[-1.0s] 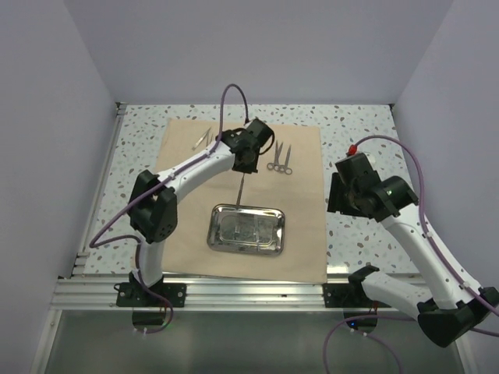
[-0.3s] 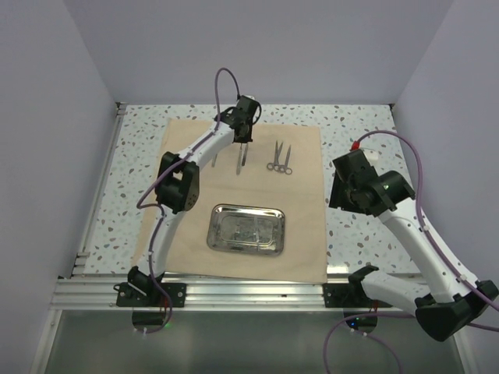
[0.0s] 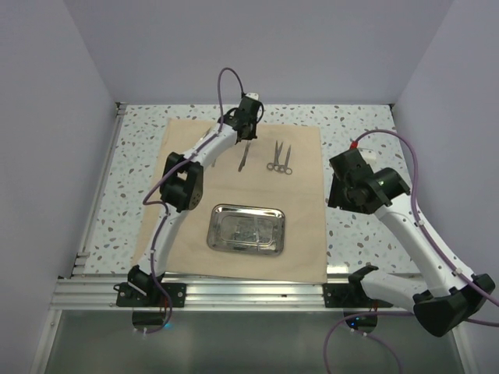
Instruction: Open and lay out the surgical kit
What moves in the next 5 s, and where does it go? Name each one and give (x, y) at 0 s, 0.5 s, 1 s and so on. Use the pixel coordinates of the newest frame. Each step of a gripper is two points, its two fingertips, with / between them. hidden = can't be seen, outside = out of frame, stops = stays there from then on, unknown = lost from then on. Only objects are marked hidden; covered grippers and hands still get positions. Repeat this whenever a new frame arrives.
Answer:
slim steel scalpel handle: (257, 234) (257, 234) (257, 234) hidden hidden hidden hidden hidden hidden hidden (249, 150)
robot's left gripper: (248, 135)/(248, 135) (242, 130)/(252, 131) (245, 217)/(258, 220) (252, 241)/(266, 242) (254, 247)/(265, 247) (259, 248)/(259, 248) (261, 234)/(261, 234) (244, 183)/(244, 183) (249, 155)/(249, 155) (244, 156)/(252, 158) (225, 147)/(239, 150)
robot's right gripper: (336, 203)/(355, 206) (335, 202)/(354, 206) (327, 206)/(354, 211) (334, 214)/(364, 219) (336, 220)/(366, 224) (335, 222)/(365, 225) (335, 222)/(365, 225) (332, 220)/(362, 223) (328, 217)/(359, 221) (323, 211)/(354, 217) (321, 195)/(350, 203)

